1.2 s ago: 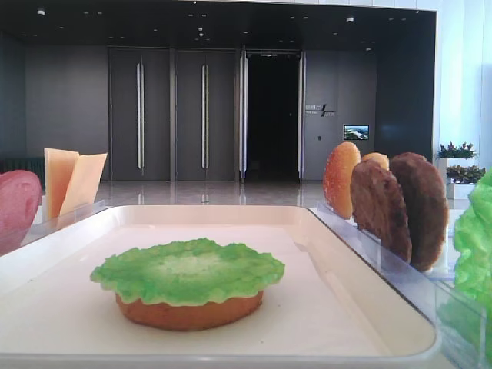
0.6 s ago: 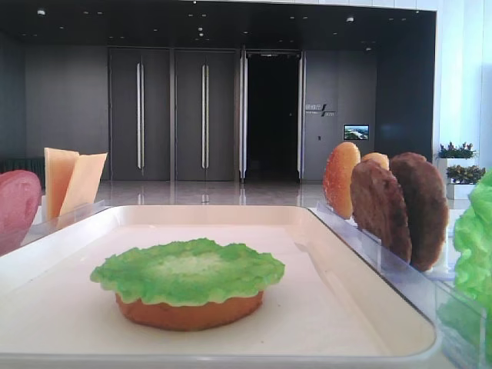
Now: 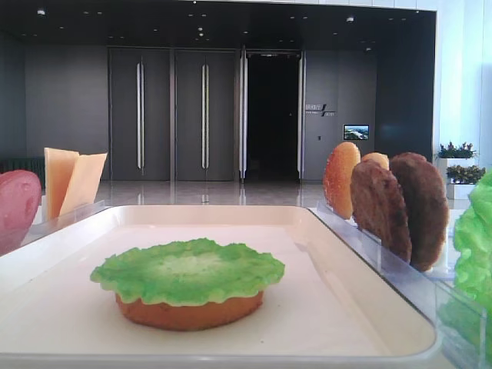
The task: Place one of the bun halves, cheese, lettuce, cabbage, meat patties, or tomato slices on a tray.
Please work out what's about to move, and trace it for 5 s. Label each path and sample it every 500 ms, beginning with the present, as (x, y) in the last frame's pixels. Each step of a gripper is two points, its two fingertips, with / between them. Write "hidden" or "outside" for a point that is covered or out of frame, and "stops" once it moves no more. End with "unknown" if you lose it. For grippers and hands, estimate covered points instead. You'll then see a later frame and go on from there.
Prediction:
robot's left gripper: outside outside outside outside outside outside outside outside/(23, 133) outside/(50, 147) outside/(50, 178) outside/(47, 201)

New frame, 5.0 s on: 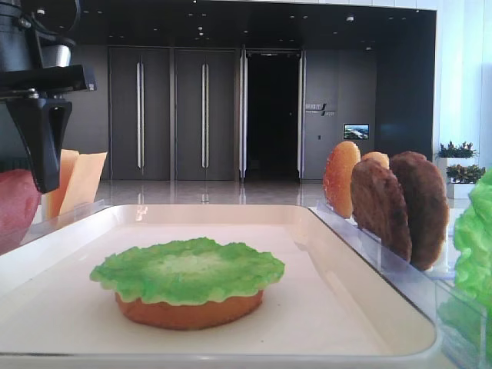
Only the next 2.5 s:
red tomato slice: (12, 212) (11, 212) (7, 213) (7, 213) (19, 190) (38, 155)
robot's left gripper: outside/(47, 201) outside/(39, 202) outside/(31, 231) outside/(19, 233) outside/(1, 234) (31, 168)/(37, 168)

